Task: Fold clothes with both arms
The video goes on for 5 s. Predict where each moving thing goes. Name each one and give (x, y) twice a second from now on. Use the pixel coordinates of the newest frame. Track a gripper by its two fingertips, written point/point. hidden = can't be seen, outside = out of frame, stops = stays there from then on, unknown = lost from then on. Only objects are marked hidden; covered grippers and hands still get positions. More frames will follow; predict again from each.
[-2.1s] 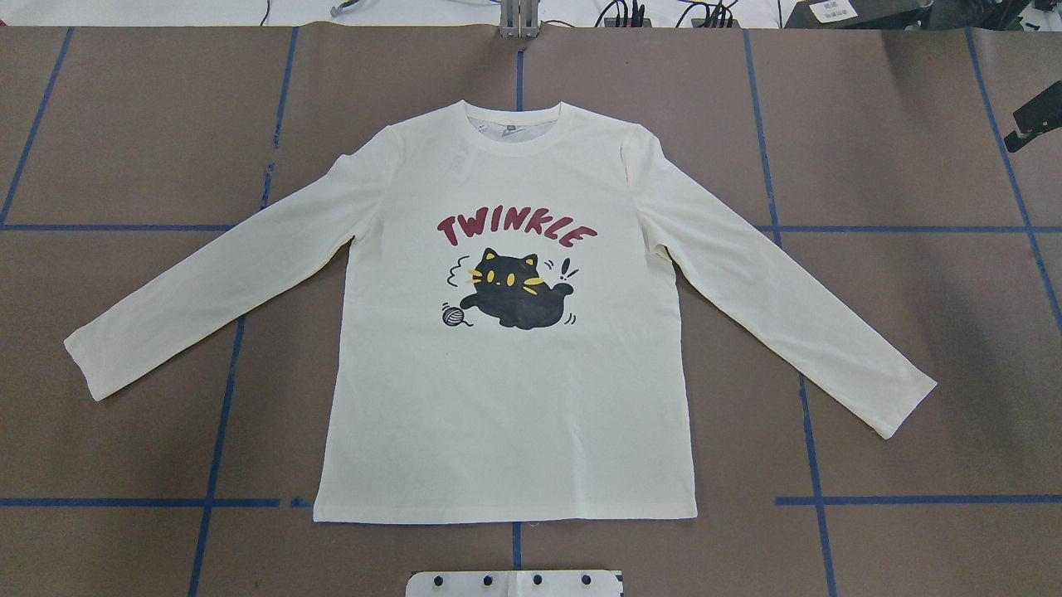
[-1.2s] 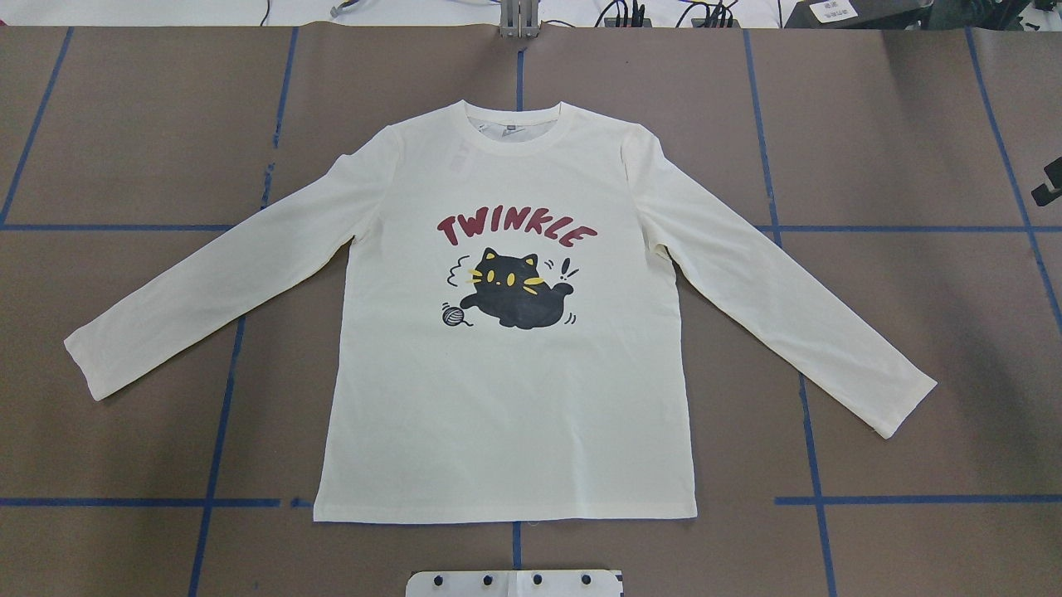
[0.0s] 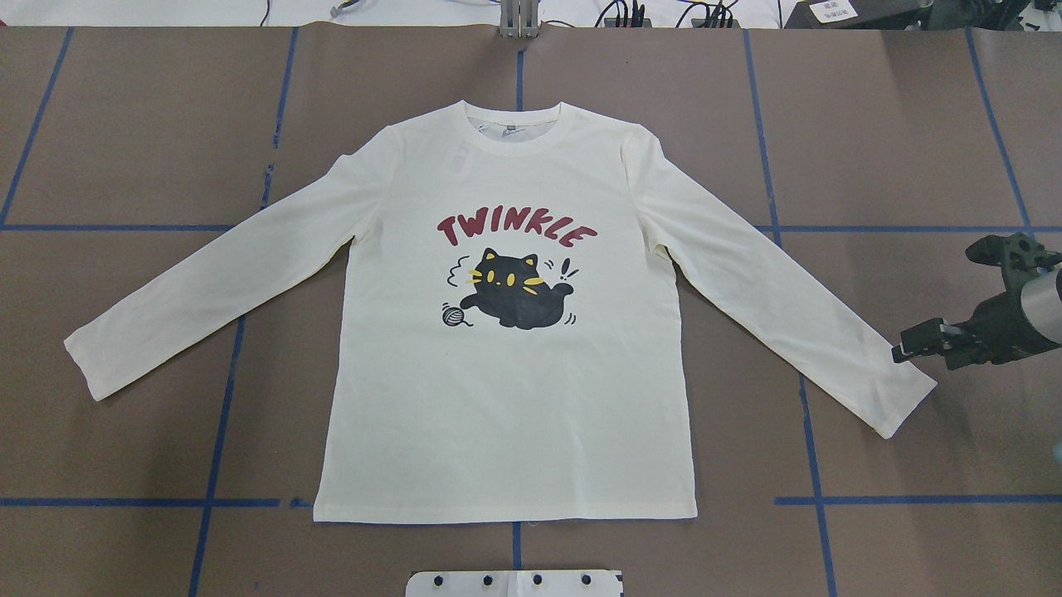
white long-sleeve shirt: (508, 315) (508, 315) (508, 315) (508, 315) (508, 315) (507, 315) (491, 313) (475, 313) (465, 315) stops
robot's left gripper: outside outside outside outside outside outside outside outside outside outside (4, 314)/(58, 313)
robot's right gripper: (895, 357)/(945, 363) (910, 366)/(956, 374) (896, 361)/(940, 369) (897, 366)/(939, 375) (907, 376)/(939, 383) (915, 386)/(916, 386) (810, 316)/(811, 316) (565, 217)/(566, 218) (318, 259)/(330, 263) (274, 250)/(330, 273) (424, 230)/(485, 263)

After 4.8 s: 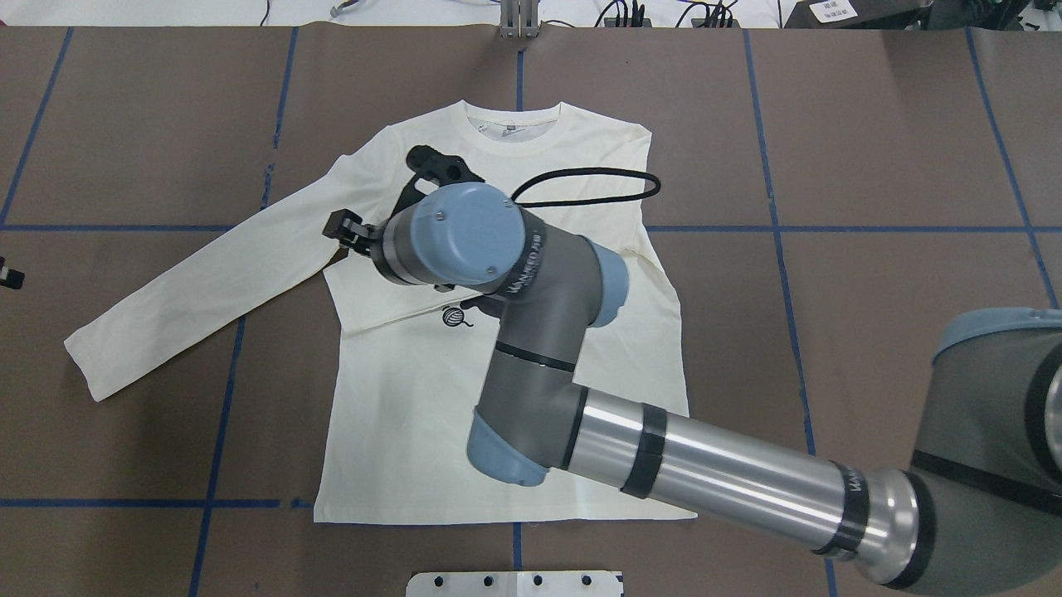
white long-sleeve shirt: (465, 315) (465, 315) (465, 315) (465, 315) (465, 315) (473, 315) (494, 315) (506, 319) stops
robot's left gripper: outside/(22, 285) (31, 339)/(83, 338) (45, 340)/(92, 340) (54, 338)/(92, 339) (81, 337)/(82, 337) (123, 326)/(124, 326) (314, 251)/(314, 251) (605, 237)/(606, 237) (671, 278)/(681, 273) (495, 244)/(540, 221) (397, 234)/(441, 211)
robot's right gripper: (351, 240)/(414, 271) (503, 222)/(562, 258) (522, 224)/(580, 259) (528, 226)/(586, 261) (537, 229)/(595, 264) (568, 207)/(626, 246) (680, 188)/(737, 225) (781, 177)/(837, 208) (788, 180)/(844, 208) (711, 238)/(769, 266) (626, 423)/(683, 455)

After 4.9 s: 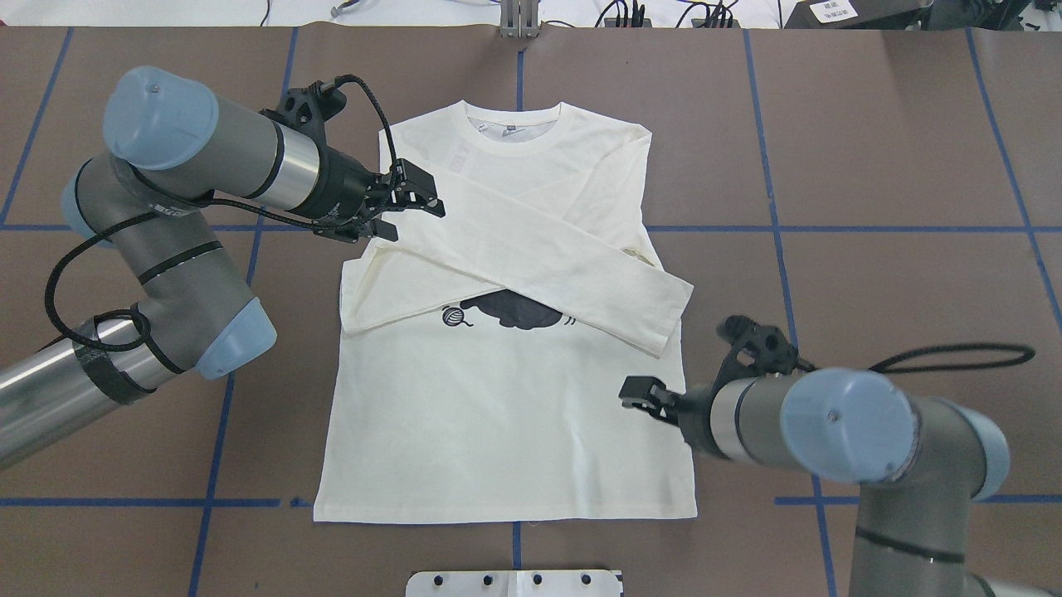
white long-sleeve shirt: (509, 320) (509, 320) (509, 320) (509, 320) (509, 320) (509, 320) (509, 320) (509, 320) (509, 320) (509, 323) (514, 355)
robot's left gripper: (401, 233)/(444, 211) (384, 240)/(428, 216) (382, 243)/(427, 219) (375, 256)/(421, 232) (334, 399)/(385, 372) (292, 515)/(343, 484) (297, 542)/(344, 513) (298, 525)/(340, 499) (321, 509)/(325, 507) (327, 505)/(328, 505) (314, 514)/(314, 513)
robot's right gripper: (629, 402)/(686, 434) (641, 502)/(696, 532) (663, 500)/(702, 522) (685, 508)/(686, 508) (673, 507)/(674, 508) (672, 507)/(673, 508) (673, 507)/(674, 508) (673, 507)/(675, 508) (674, 508)/(676, 509) (673, 509)/(675, 510) (687, 537)/(689, 538)

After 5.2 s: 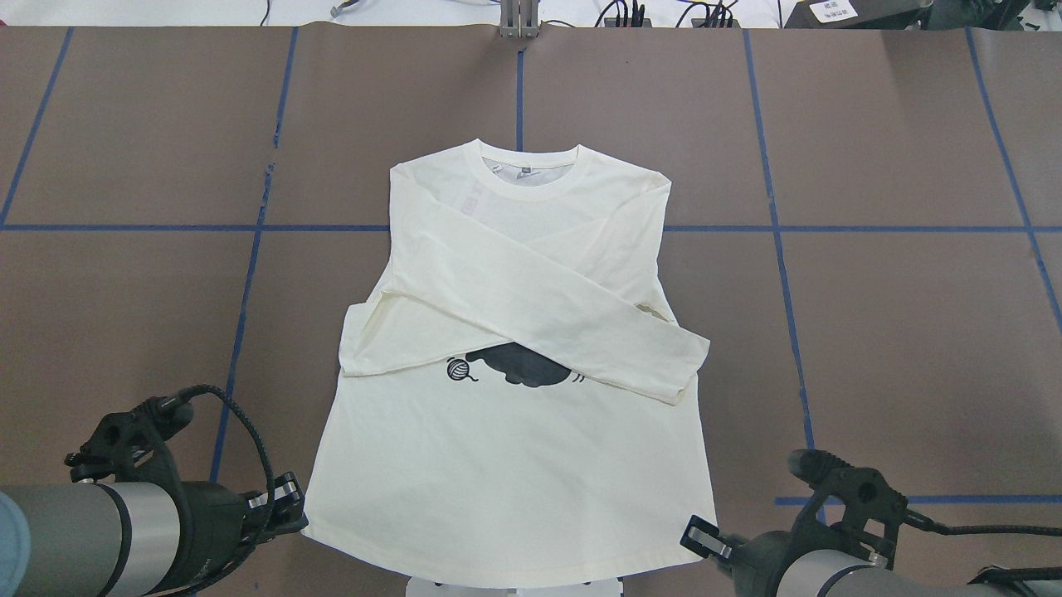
white long-sleeve shirt: (518, 375) (518, 355) (522, 304) (523, 281) (522, 267) (521, 260) (523, 251) stops
robot's left gripper: (303, 517)/(304, 517) (300, 445)/(301, 444) (335, 305)/(335, 304) (349, 221)/(349, 220) (348, 194)/(349, 194) (357, 181)/(358, 180) (357, 174)/(357, 174) (358, 176)/(362, 174) (349, 178)/(364, 172) (349, 157)/(367, 150) (349, 153)/(370, 145)
robot's right gripper: (703, 540)/(705, 541) (688, 462)/(690, 464) (670, 340)/(672, 341) (664, 250)/(666, 250) (665, 212)/(667, 213) (658, 167)/(660, 168) (655, 152)/(657, 153) (669, 162)/(670, 162) (666, 160)/(674, 164) (665, 179)/(689, 192) (677, 240)/(706, 262)

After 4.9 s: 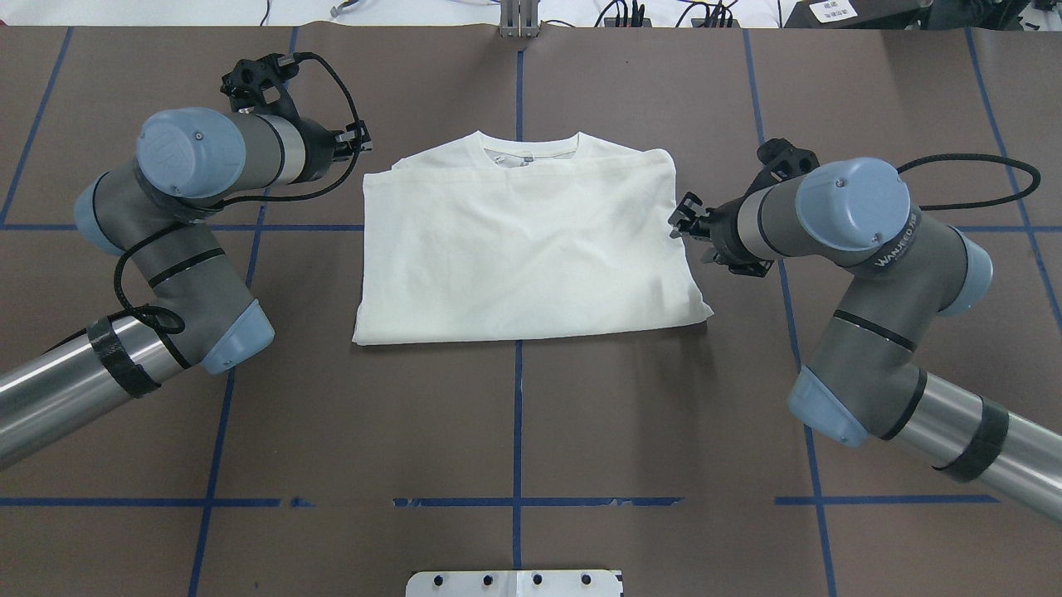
white long-sleeve shirt: (526, 244) (526, 244) (526, 244) (526, 244) (527, 245) (570, 326) (617, 417) stops
robot's left gripper: (349, 153)/(370, 145) (349, 153)/(372, 144) (350, 150)/(375, 140) (352, 148)/(376, 138) (353, 147)/(377, 137) (359, 150)/(383, 140) (360, 176)/(384, 165) (381, 263)/(408, 245) (420, 377)/(452, 355) (421, 401)/(451, 380) (425, 396)/(453, 377)
robot's right gripper: (675, 233)/(702, 254) (680, 271)/(715, 296) (682, 288)/(717, 313) (687, 306)/(709, 322) (701, 317)/(703, 318) (719, 416)/(722, 418) (709, 588)/(721, 595) (680, 486)/(737, 526) (687, 387)/(740, 433) stops

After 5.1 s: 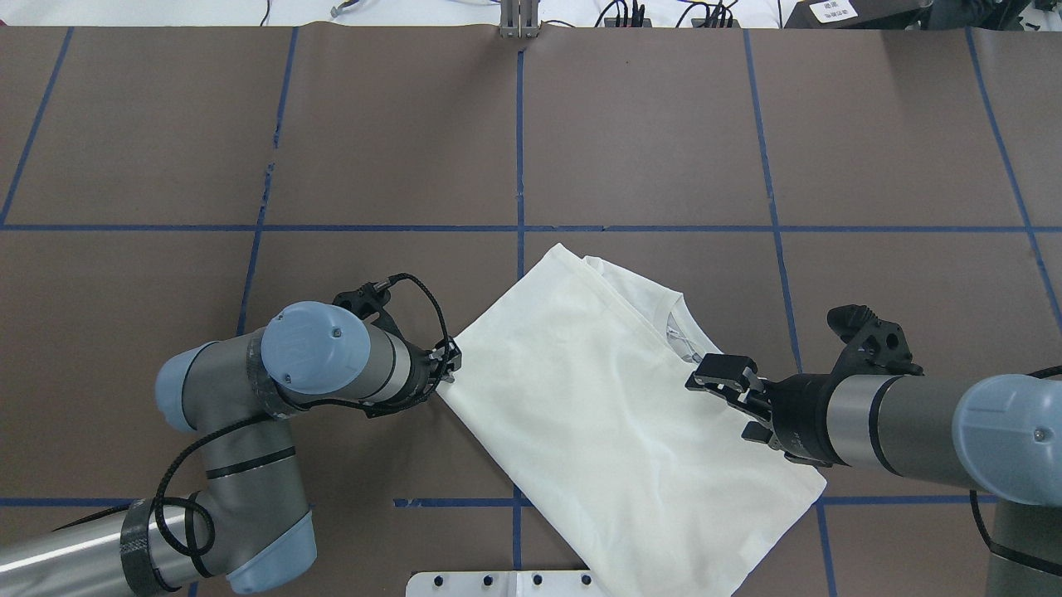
white long-sleeve shirt: (621, 421) (604, 407) (576, 377) (538, 327) (516, 298) stops
robot's left gripper: (426, 395)/(453, 376) (440, 375)/(441, 374) (408, 254)/(409, 253) (425, 147)/(427, 146) (403, 143)/(438, 121) (391, 159)/(427, 136) (382, 165)/(417, 142) (381, 165)/(416, 143) (382, 166)/(417, 144) (382, 167)/(417, 144) (382, 191)/(416, 166)
robot's right gripper: (691, 382)/(742, 428) (691, 383)/(742, 428) (689, 384)/(741, 429) (674, 383)/(725, 428) (612, 408)/(663, 447) (560, 415)/(605, 445) (577, 402)/(613, 426) (589, 410)/(624, 433) (593, 417)/(620, 434) (603, 429)/(605, 430) (598, 431)/(600, 432)

